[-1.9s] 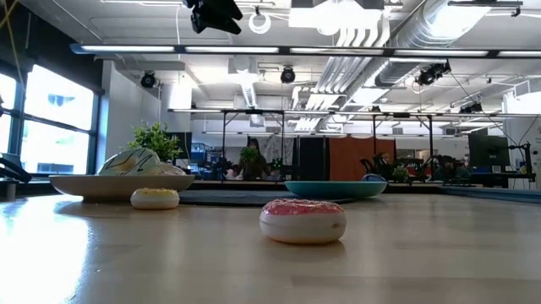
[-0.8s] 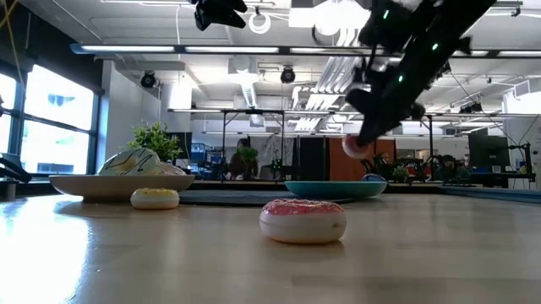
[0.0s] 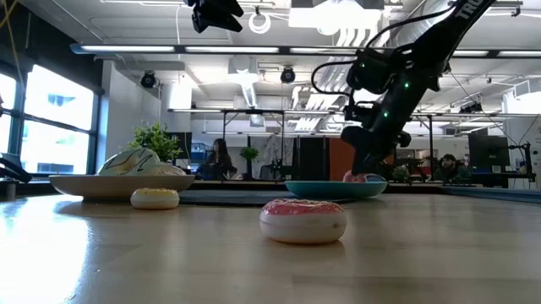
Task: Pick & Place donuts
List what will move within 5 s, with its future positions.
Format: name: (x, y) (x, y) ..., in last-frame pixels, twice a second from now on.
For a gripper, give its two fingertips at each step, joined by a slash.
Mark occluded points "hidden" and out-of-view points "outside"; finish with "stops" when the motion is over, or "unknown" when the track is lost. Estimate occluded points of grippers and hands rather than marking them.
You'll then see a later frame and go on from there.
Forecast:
pink sprinkled donut: (303, 221) (303, 221) (303, 221) (307, 222) (319, 224) (323, 205) (320, 173) (317, 140) (327, 156) hidden hidden
robot's left gripper: (240, 29)/(241, 16) (238, 31)/(239, 18) (240, 27)/(241, 12) (222, 6)/outside (170, 39)/(163, 21) (135, 94)/(116, 75) (129, 96)/(111, 77) (132, 97)/(114, 79) (137, 94)/(120, 75) (137, 94)/(120, 75) (137, 105)/(117, 85)
robot's right gripper: (354, 175)/(360, 173) (336, 130)/(342, 133) (309, 92)/(304, 107) (283, 199)/(274, 209) (292, 170)/(282, 187) (345, 196)/(325, 207) (331, 216)/(327, 219) (312, 133)/(312, 133) (328, 151)/(329, 151) (319, 170)/(321, 170) (294, 151)/(295, 154)

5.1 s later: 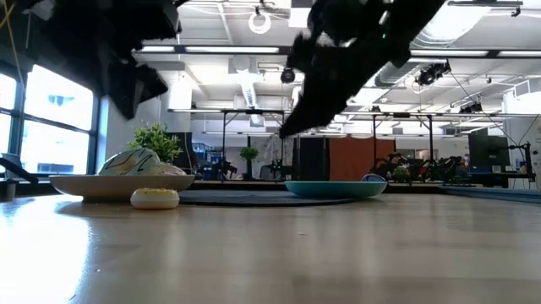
yellow frosted donut: (155, 198) (155, 198) (154, 198) (152, 198) (216, 129) (256, 71) (262, 58) (264, 63) (277, 93) (309, 153) (326, 169)
robot's left gripper: (131, 112)/(107, 92) (148, 170)/(126, 172) (149, 182)/(131, 185) (148, 194)/(143, 196) (204, 125)/(203, 125) (249, 58)/(248, 57) (251, 51)/(250, 50) (254, 57)/(253, 56) (254, 79)/(251, 75) (257, 103)/(252, 97) (251, 108)/(245, 101)
robot's right gripper: (283, 135)/(282, 140) (268, 100)/(264, 106) (269, 101)/(264, 105) (268, 89)/(257, 85) (263, 55)/(246, 44) (276, 51)/(255, 39) (282, 62)/(261, 50) (272, 56)/(270, 55) (281, 70)/(278, 70) (311, 141)/(311, 139) (324, 170)/(324, 170)

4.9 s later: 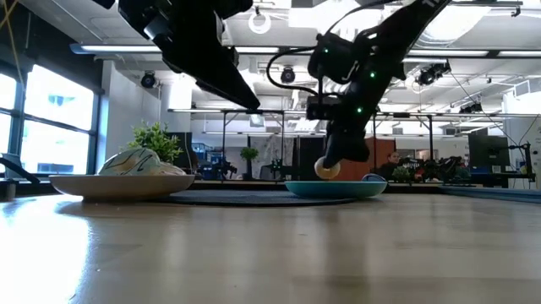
robot's left gripper: (253, 106)/(247, 99) (252, 108)/(246, 101) (260, 100)/(256, 90) (259, 97)/(255, 84) (259, 98)/(255, 85) (241, 76)/(240, 66) outside (122, 27)/(115, 11) (130, 32)/(118, 17) (135, 60)/(124, 48) (136, 64)/(127, 52)
robot's right gripper: (326, 166)/(326, 166) (324, 174)/(324, 170) (325, 166)/(323, 157) (327, 168)/(328, 163) (326, 174)/(325, 170) (331, 101)/(330, 100) outside outside/(424, 8) (439, 31)/(429, 39) (438, 36)/(428, 44) (444, 31)/(432, 40)

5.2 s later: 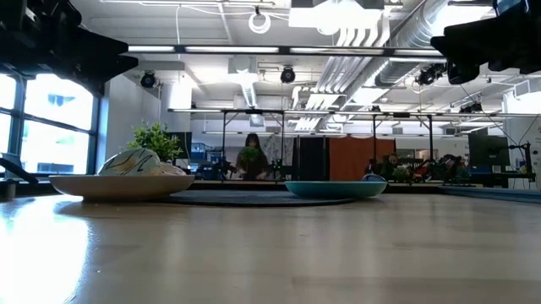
robot's right gripper: (443, 33)/(431, 41) (436, 45)/(426, 53) (425, 59)/(419, 66) stops

